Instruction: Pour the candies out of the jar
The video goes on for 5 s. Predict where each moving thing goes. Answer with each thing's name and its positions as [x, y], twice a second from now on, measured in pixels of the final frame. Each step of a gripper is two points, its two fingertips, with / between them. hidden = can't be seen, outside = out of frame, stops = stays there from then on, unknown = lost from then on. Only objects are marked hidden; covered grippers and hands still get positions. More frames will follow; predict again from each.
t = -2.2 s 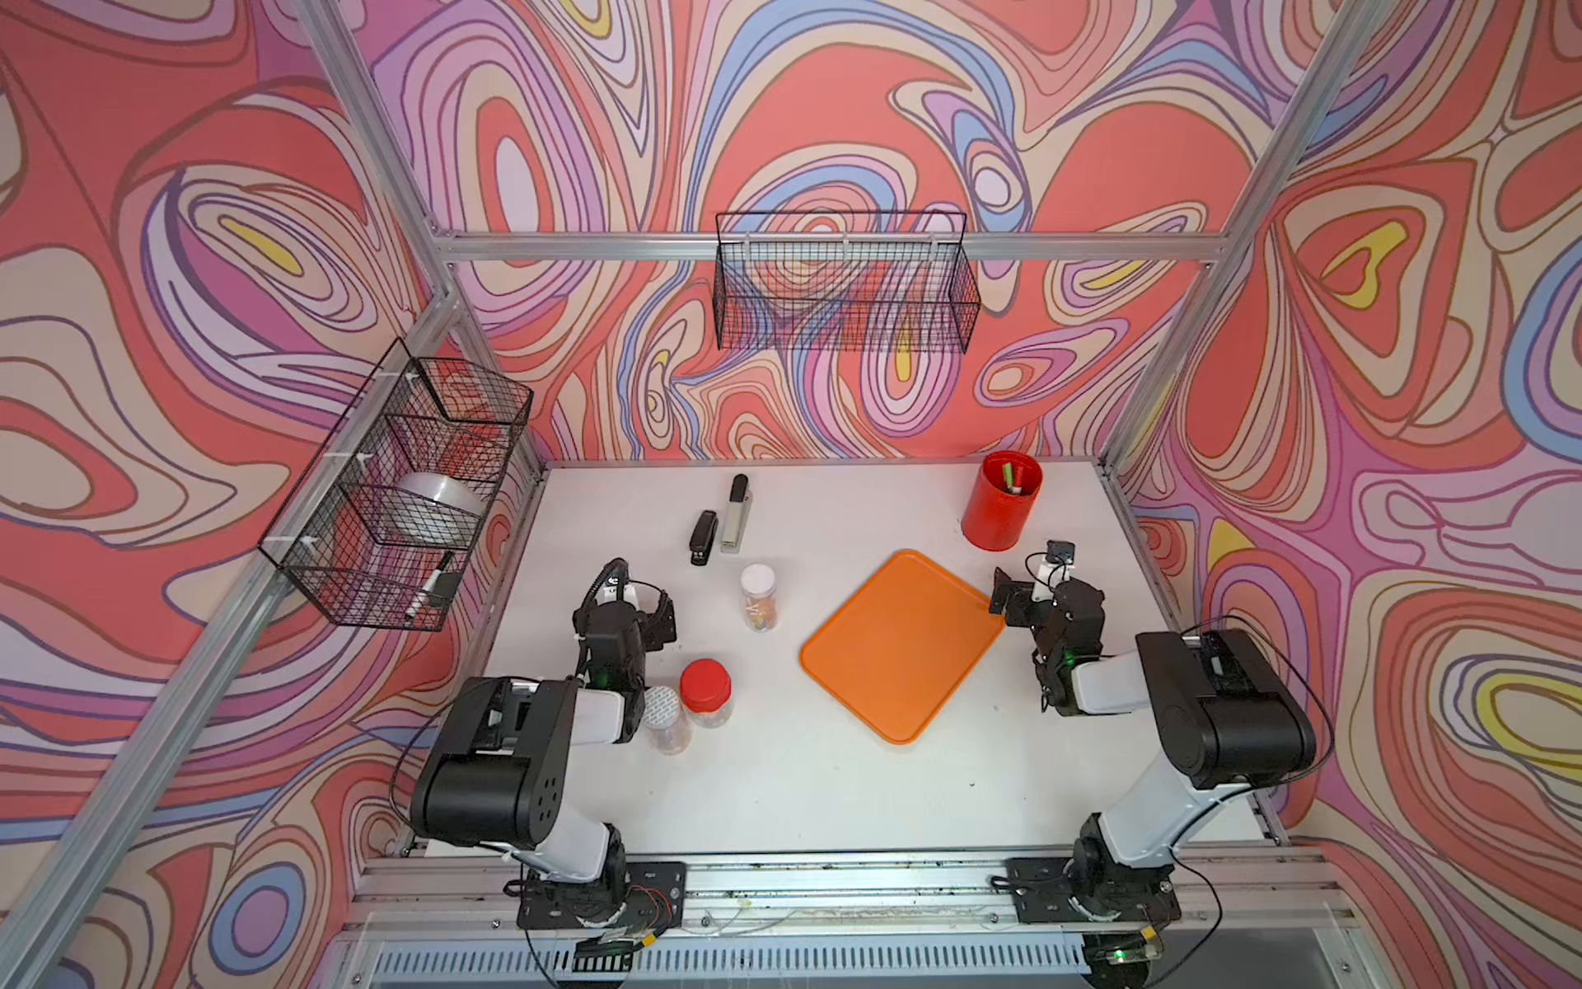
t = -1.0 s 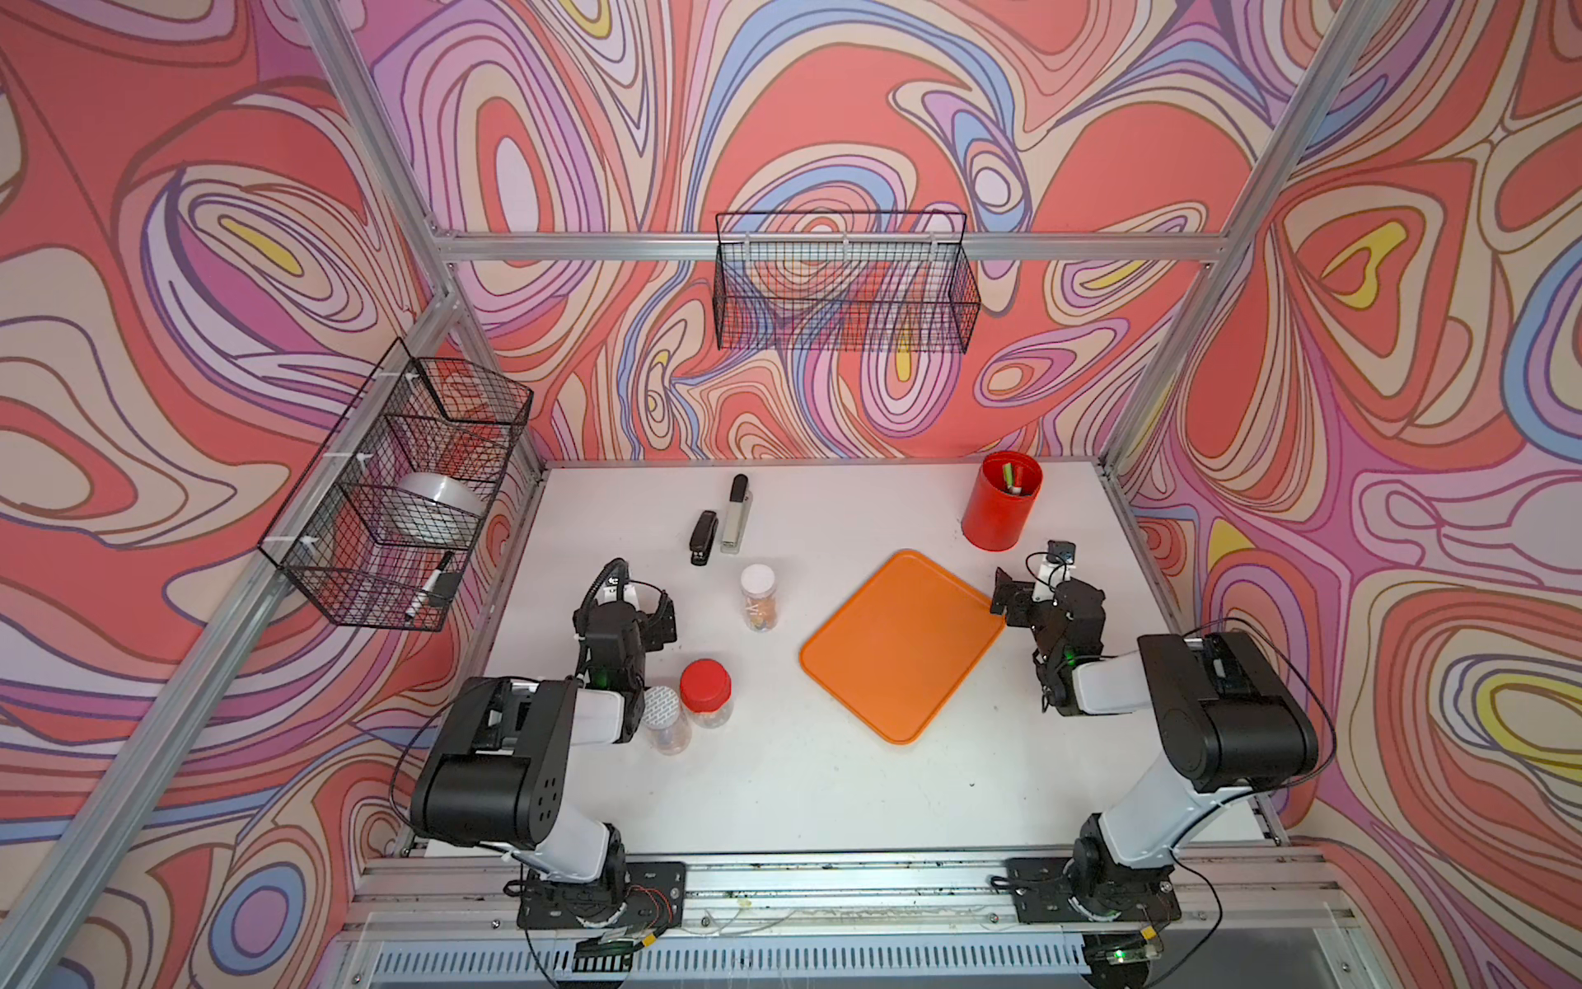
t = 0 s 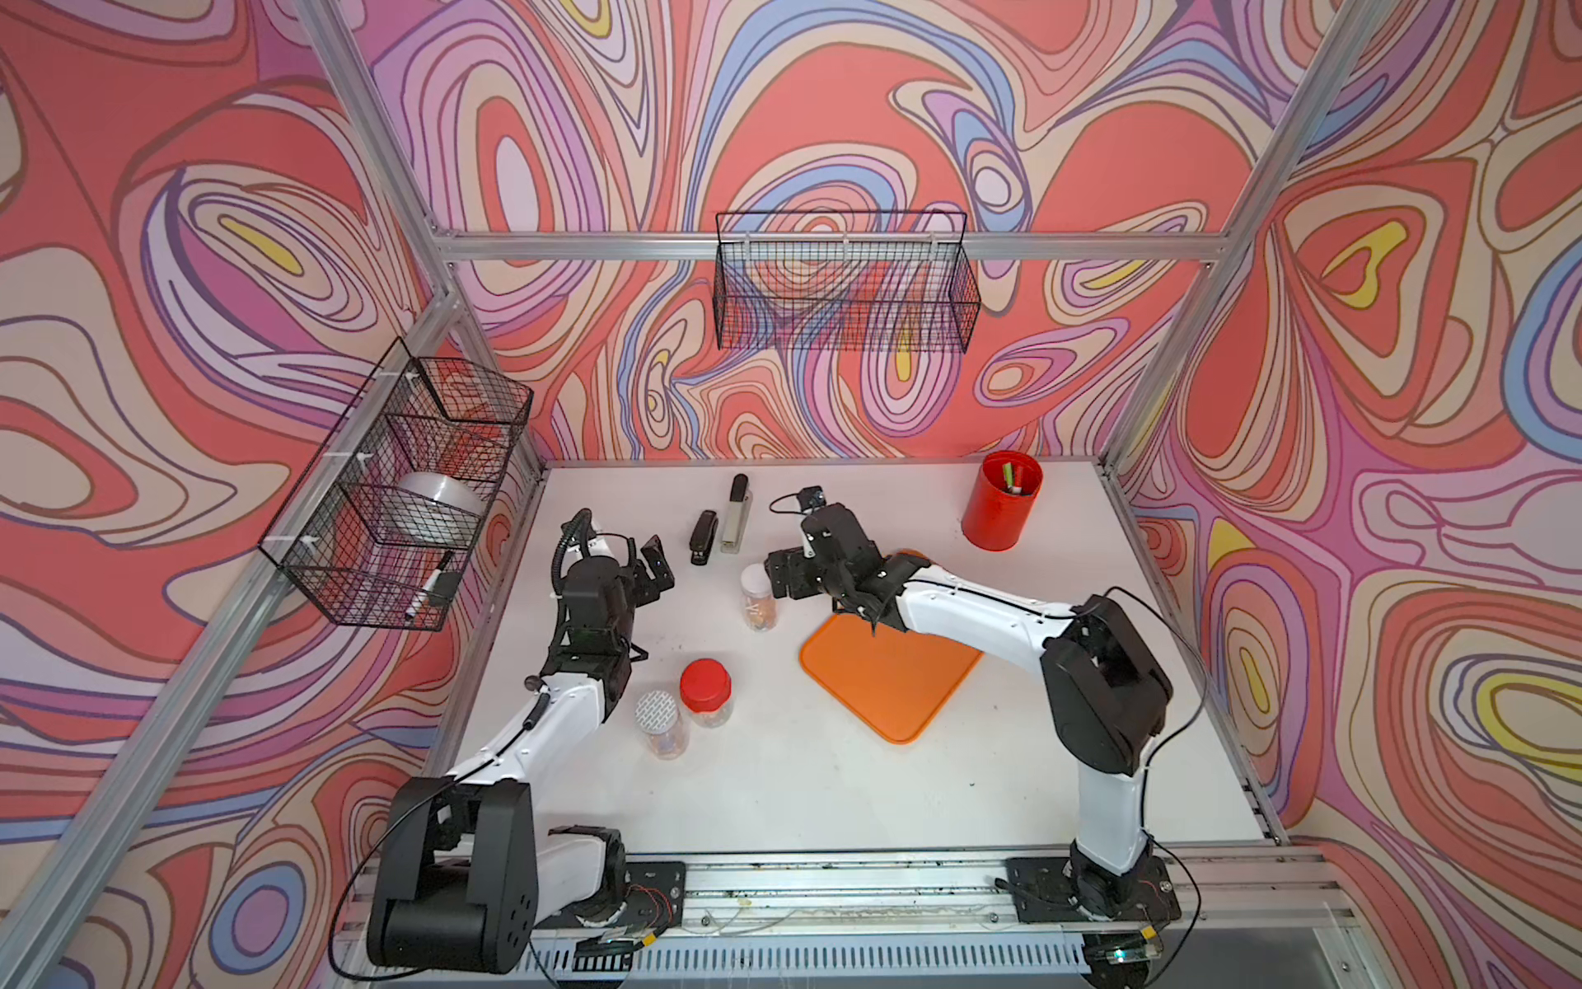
clear candy jar: [759, 598] [759, 598] [775, 600] [801, 581] [835, 549] [853, 531] stops
white jar lid: [756, 579] [756, 579] [770, 580] [798, 561] [834, 527] [854, 508] stops
robot's left gripper: [594, 563]/[653, 542] [600, 571]/[657, 550] [610, 574]/[667, 555] [696, 535]/[745, 537] [811, 517]/[843, 547] [834, 535]/[861, 566] [836, 539]/[860, 564] [837, 542]/[854, 559] [839, 543]/[852, 554] [824, 547]/[842, 560] [824, 537]/[846, 552]
robot's right gripper: [767, 564]/[815, 554] [737, 582]/[779, 570] [745, 584]/[774, 575] [816, 522]/[846, 513] [850, 503]/[872, 499] [835, 511]/[848, 512] [831, 515]/[844, 517] [830, 516]/[842, 519] [831, 507]/[847, 512] [842, 474]/[875, 489] [841, 484]/[873, 499]

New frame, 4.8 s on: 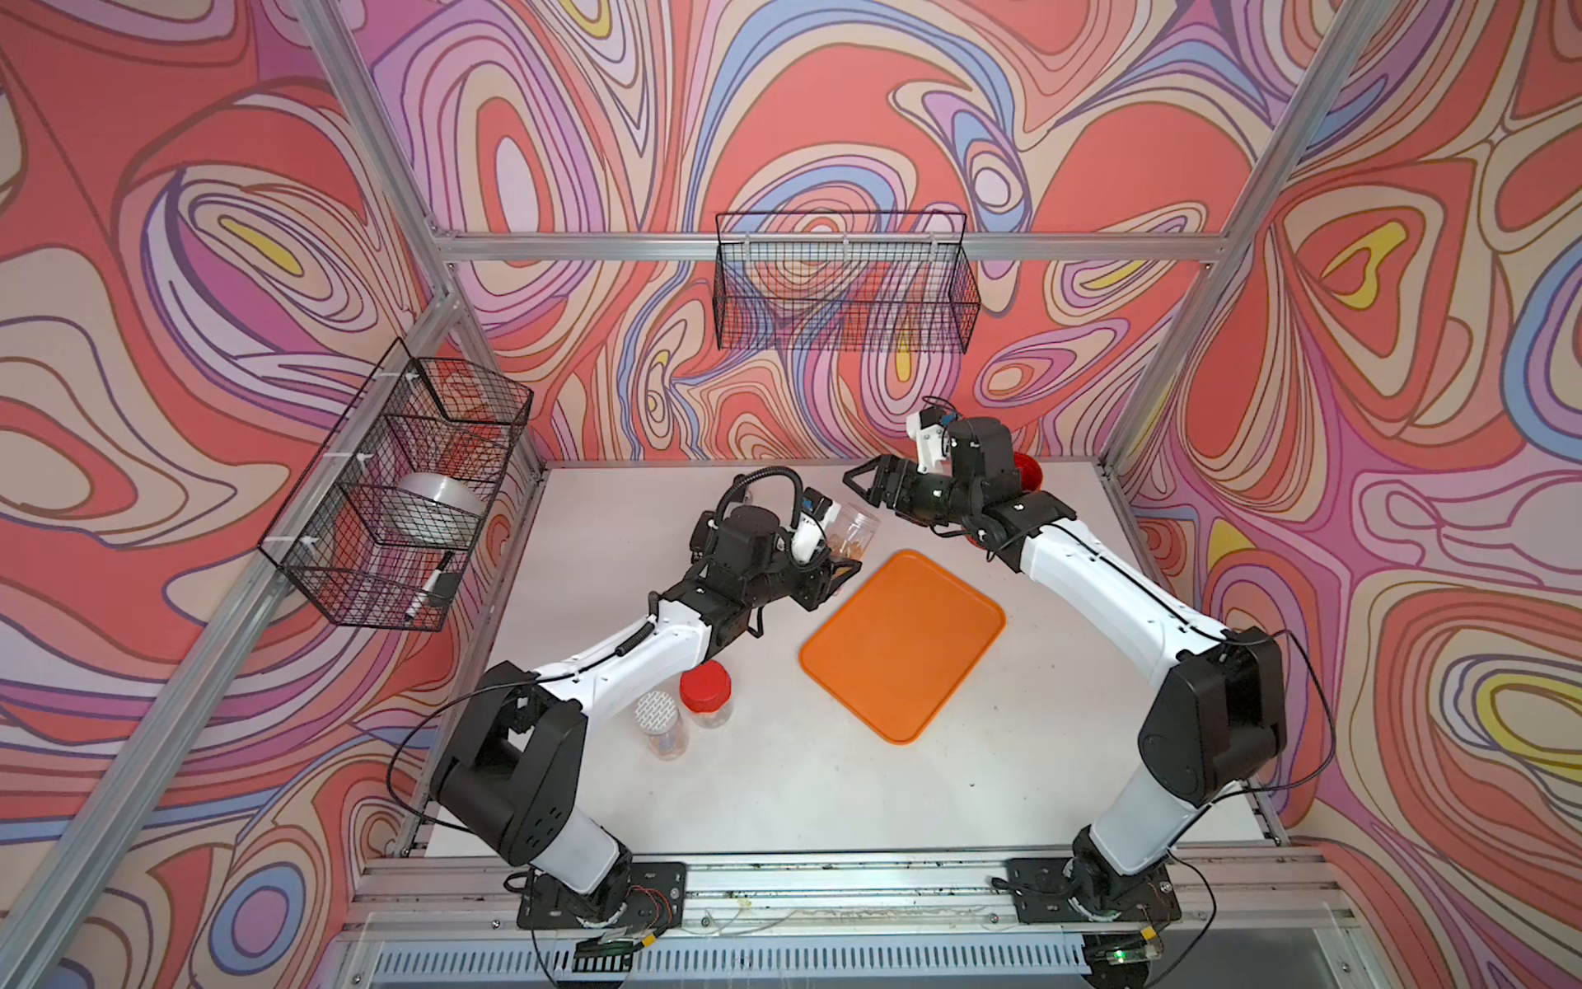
robot's right gripper: [845, 477]/[876, 492] [838, 486]/[870, 501] [831, 493]/[855, 504] [826, 500]/[845, 501] [831, 503]/[844, 500] [842, 473]/[871, 479] [828, 491]/[857, 496] [828, 495]/[851, 497] [829, 499]/[840, 488] [834, 474]/[857, 472] [830, 479]/[859, 484]

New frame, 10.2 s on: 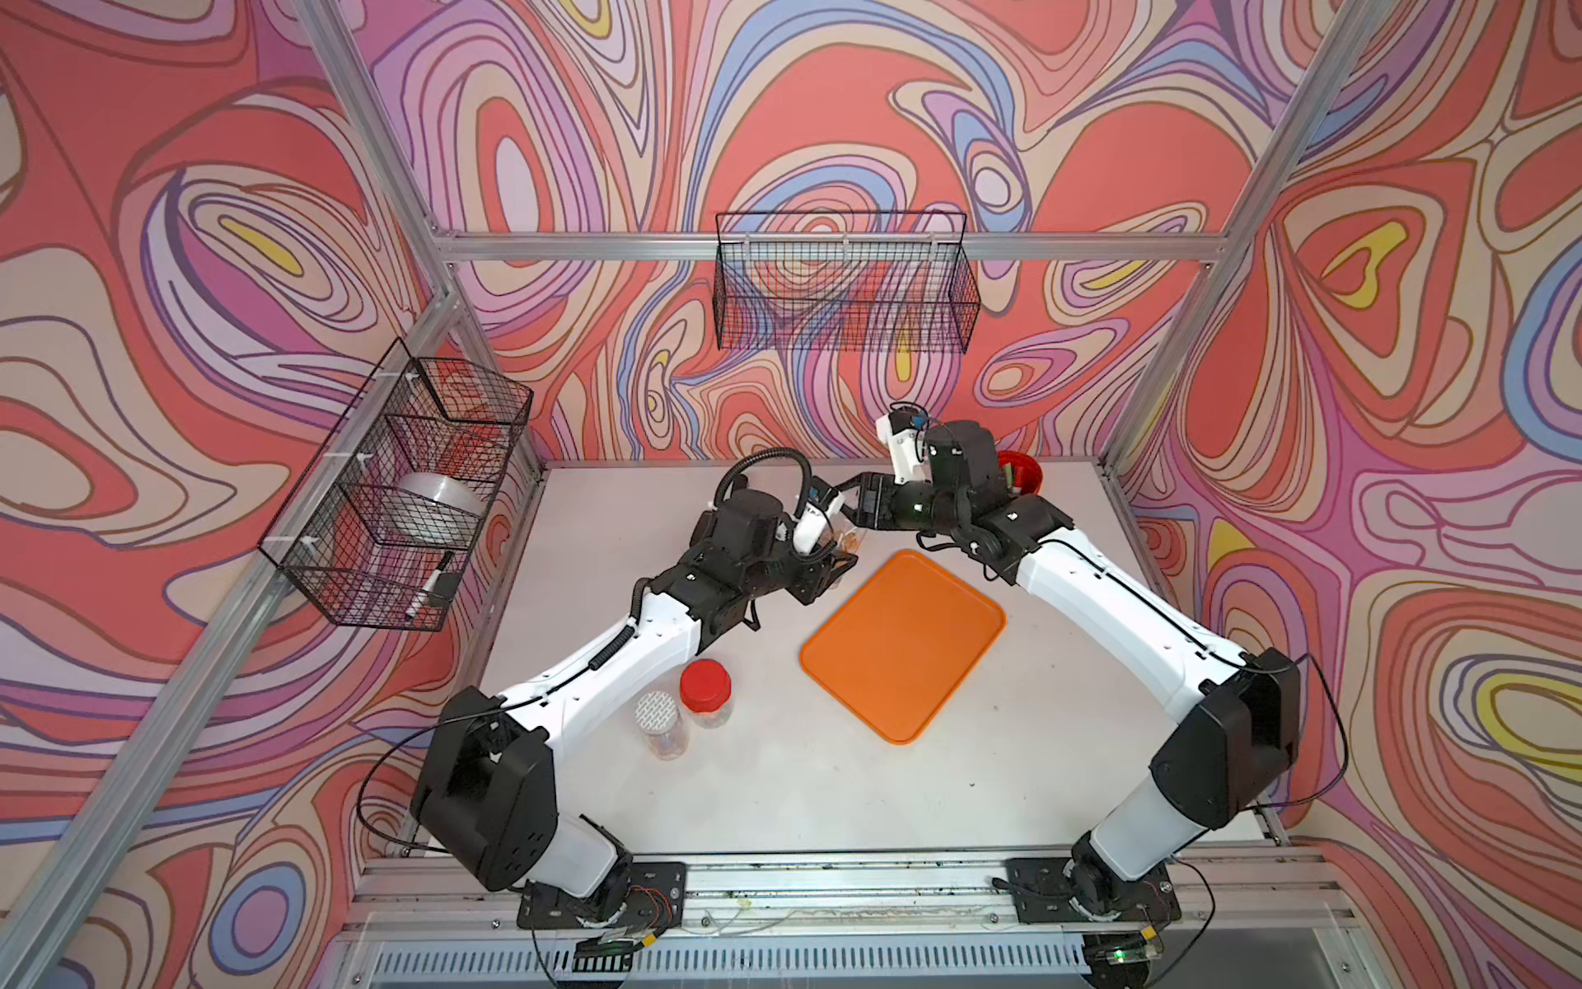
robot's left gripper: [827, 538]/[849, 556] [841, 554]/[856, 573] [840, 553]/[855, 572] [834, 546]/[853, 564] [832, 543]/[852, 561] [833, 540]/[852, 558] [836, 542]/[855, 560] [838, 545]/[857, 563] [838, 545]/[857, 563] [848, 563]/[862, 583] [848, 564]/[861, 584]
robot's right gripper: [829, 495]/[854, 497] [824, 515]/[837, 500] [824, 511]/[840, 497] [840, 489]/[872, 483] [839, 501]/[870, 498] [829, 506]/[859, 502] [834, 506]/[858, 502] [838, 508]/[860, 506] [841, 507]/[860, 507] [843, 535]/[855, 520] [844, 534]/[857, 519]

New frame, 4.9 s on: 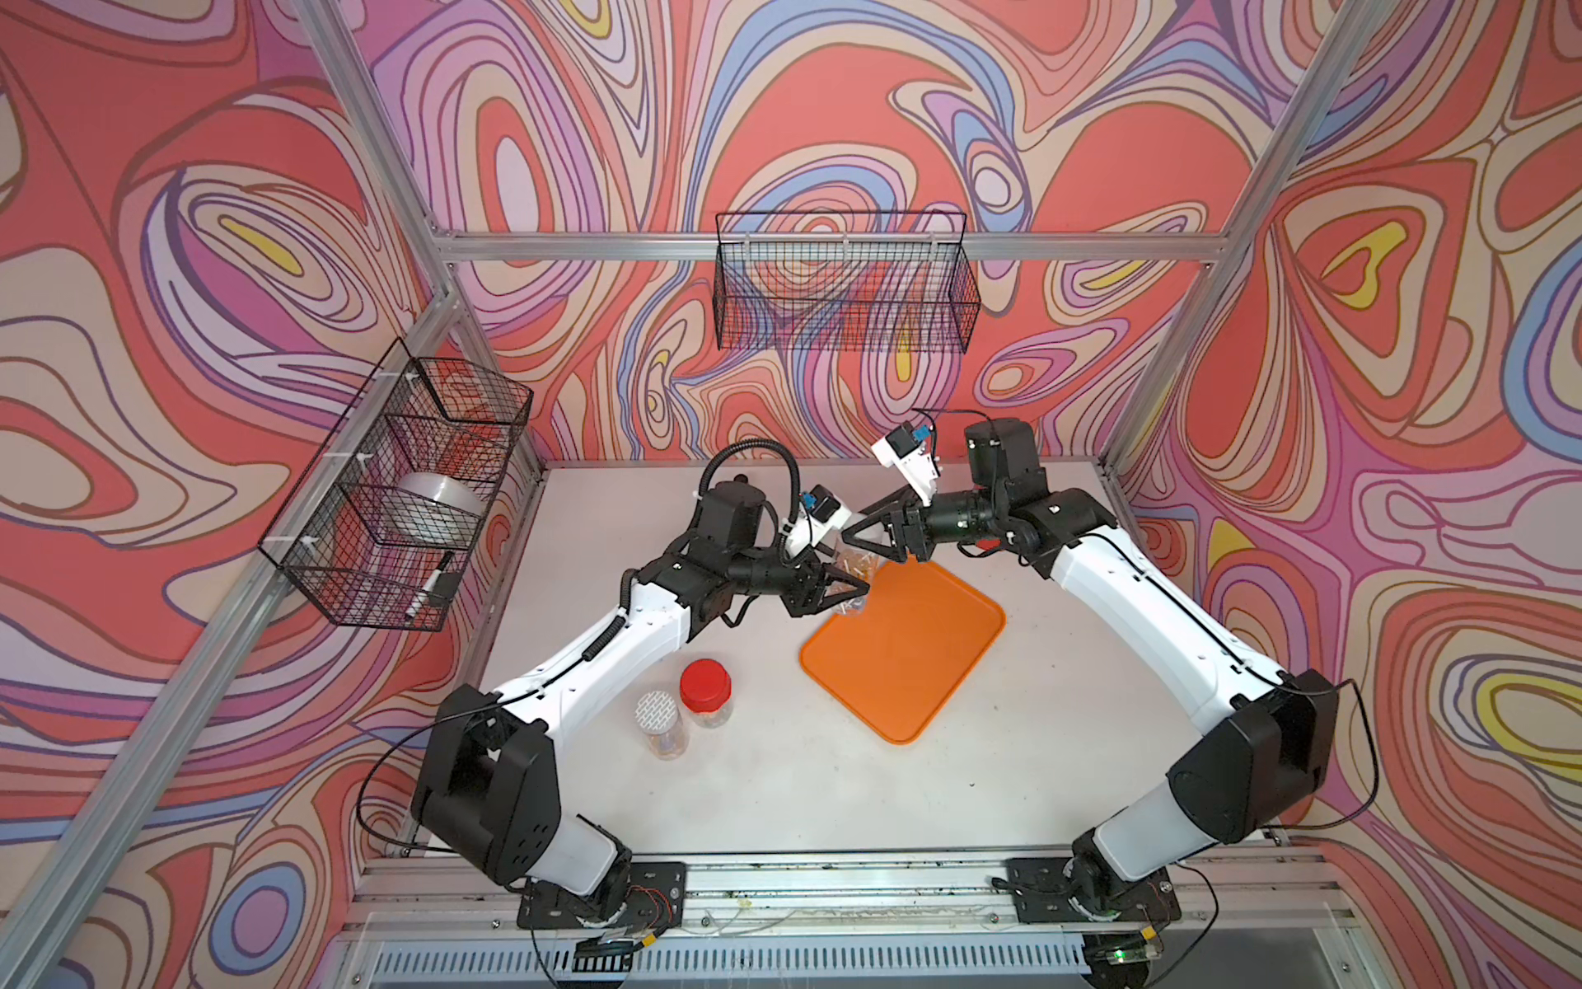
robot's right gripper: [844, 536]/[856, 521] [841, 525]/[866, 508] [833, 522]/[864, 507] [836, 518]/[859, 509] [846, 512]/[865, 513] [850, 508]/[868, 509] [854, 506]/[874, 507] stops

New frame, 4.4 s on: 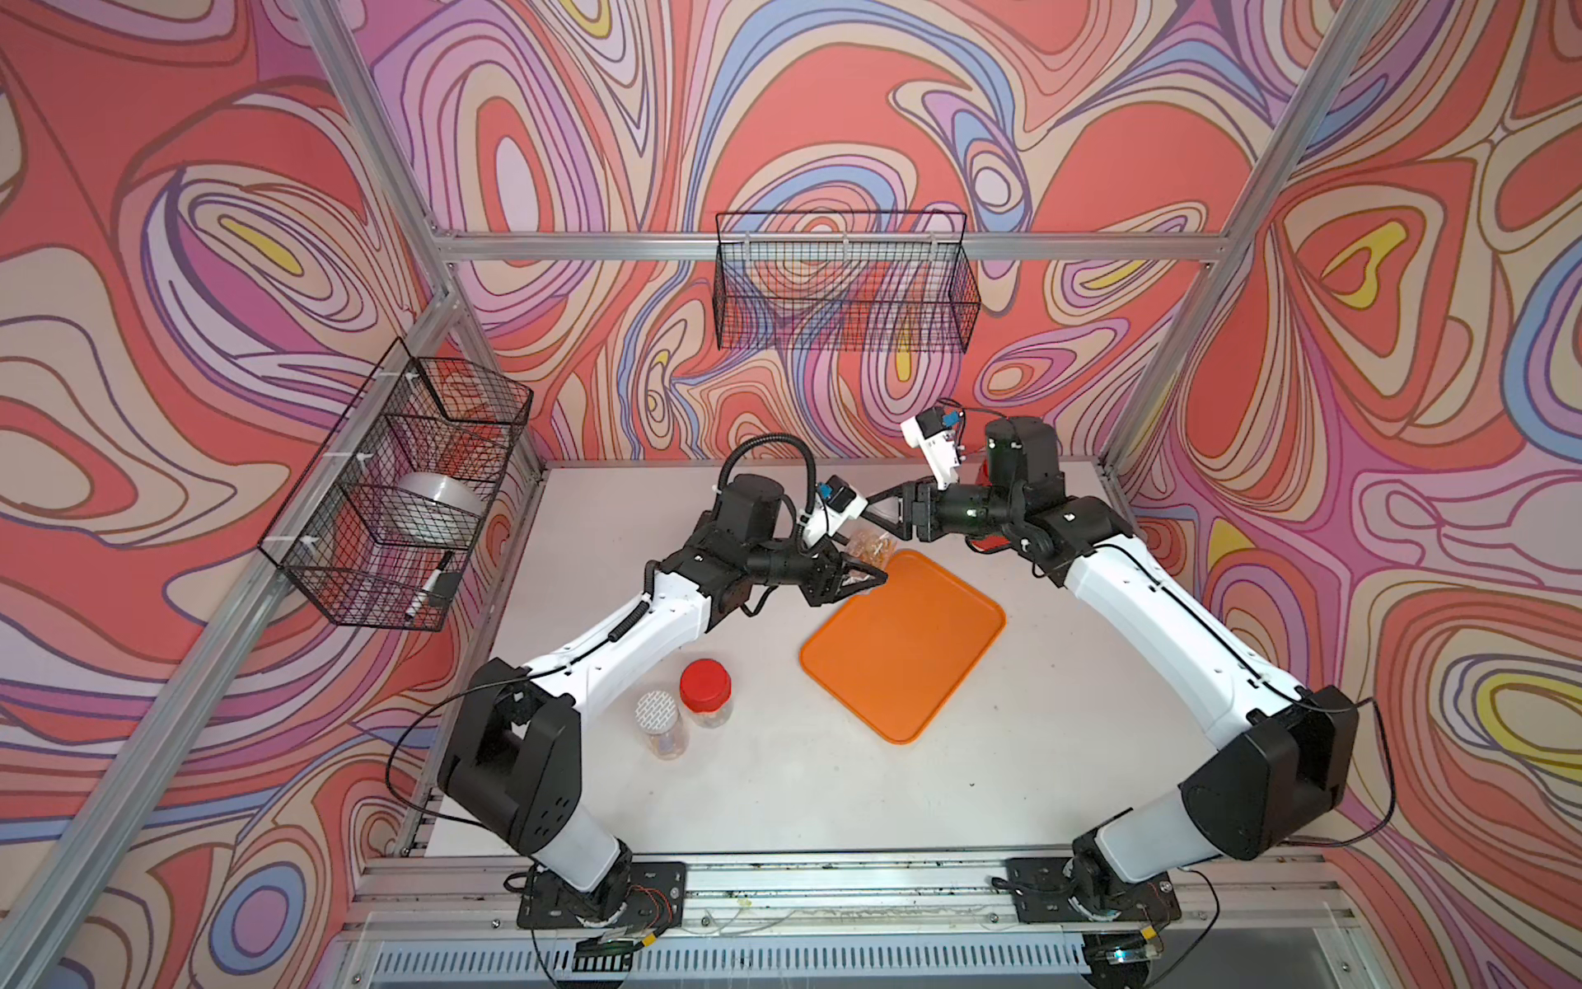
clear candy jar: [873, 541] [867, 541] [861, 540] [857, 539] [856, 538] [855, 537] [857, 537] [860, 537] [855, 545] [848, 556] [842, 567]
white jar lid: [882, 514] [877, 514] [871, 514] [868, 514] [868, 512] [868, 510] [871, 506] [874, 503] [890, 510] [909, 521] [928, 532]
robot's left gripper: [865, 555]/[878, 572] [860, 555]/[873, 575] [843, 547]/[860, 565] [844, 557]/[860, 574] [844, 557]/[860, 575] [844, 558]/[861, 575] [845, 557]/[862, 575] [847, 554]/[863, 572] [850, 550]/[866, 569] [846, 567]/[861, 586] [829, 586]/[846, 603]
robot's right gripper: [856, 509]/[874, 504] [854, 511]/[870, 500] [872, 472]/[907, 470] [855, 492]/[885, 491] [851, 501]/[880, 500] [848, 502]/[872, 503] [851, 500]/[872, 502] [857, 497]/[877, 501] [860, 494]/[881, 497] [867, 481]/[886, 486] [901, 508]/[929, 509]

